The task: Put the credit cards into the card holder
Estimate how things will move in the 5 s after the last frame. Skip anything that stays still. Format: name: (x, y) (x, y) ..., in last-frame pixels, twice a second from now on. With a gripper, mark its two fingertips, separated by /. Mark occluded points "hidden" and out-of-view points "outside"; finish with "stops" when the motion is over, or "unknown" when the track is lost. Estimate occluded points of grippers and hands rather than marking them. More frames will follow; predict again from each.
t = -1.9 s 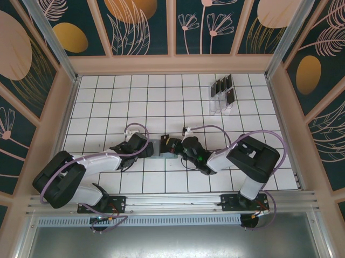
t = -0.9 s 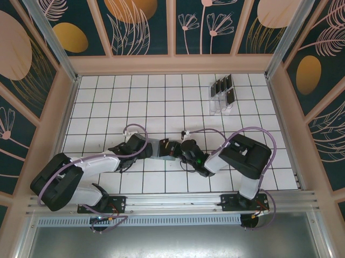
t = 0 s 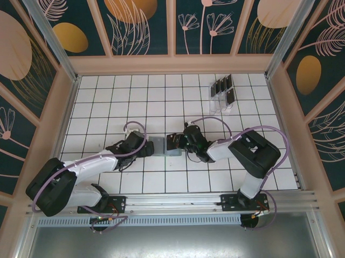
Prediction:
robot's left gripper: (131, 148)/(149, 146) (135, 145)/(153, 145) (137, 141)/(155, 143) (136, 143)/(154, 145) stops

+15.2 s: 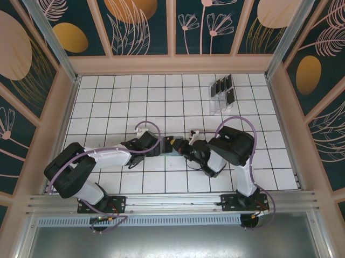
robot's right gripper: (172, 141)/(172, 141) (172, 139)/(174, 142) (171, 137)/(177, 139) (172, 138)/(178, 139) (171, 138)/(175, 138) (168, 139)/(171, 140) (167, 139)/(173, 140) (169, 139)/(173, 139) (168, 141)/(169, 141) (165, 143)/(165, 143) (163, 138)/(166, 139)

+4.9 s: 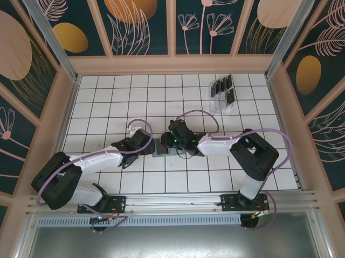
robot's left gripper: (131, 144)/(149, 143) (130, 147)/(149, 146) (130, 148)/(149, 148) (131, 148)/(149, 148) (131, 148)/(149, 148) (128, 145)/(147, 143) (129, 142)/(148, 140) (138, 143)/(156, 142) (142, 143)/(160, 142) (146, 143)/(163, 143) (148, 141)/(165, 140)
robot's right gripper: (163, 139)/(166, 139) (164, 141)/(166, 141) (165, 143)/(168, 144) (164, 145)/(167, 145) (161, 144)/(167, 145) (158, 146)/(165, 146) (158, 145)/(165, 145) (181, 136)/(190, 138) (186, 140)/(191, 140) (188, 142)/(188, 142) (188, 144)/(188, 144)

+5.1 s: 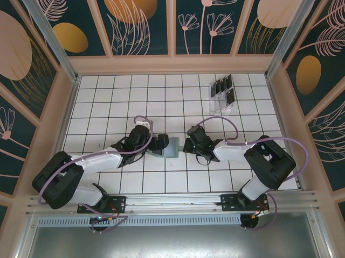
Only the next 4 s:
green folding card holder: (163, 147) (170, 145) stops
robot's left gripper: (150, 138)/(166, 137) (167, 138)/(182, 138) (168, 141)/(182, 140) (168, 129)/(183, 127) (141, 124)/(158, 121) (136, 141)/(154, 139) (146, 148)/(163, 149) (149, 148)/(165, 149) (150, 149)/(166, 151)
robot's right gripper: (188, 144)/(188, 144) (187, 142)/(190, 142) (194, 135)/(199, 137) (187, 143)/(190, 144) (172, 138)/(173, 138) (173, 140)/(173, 140) stops

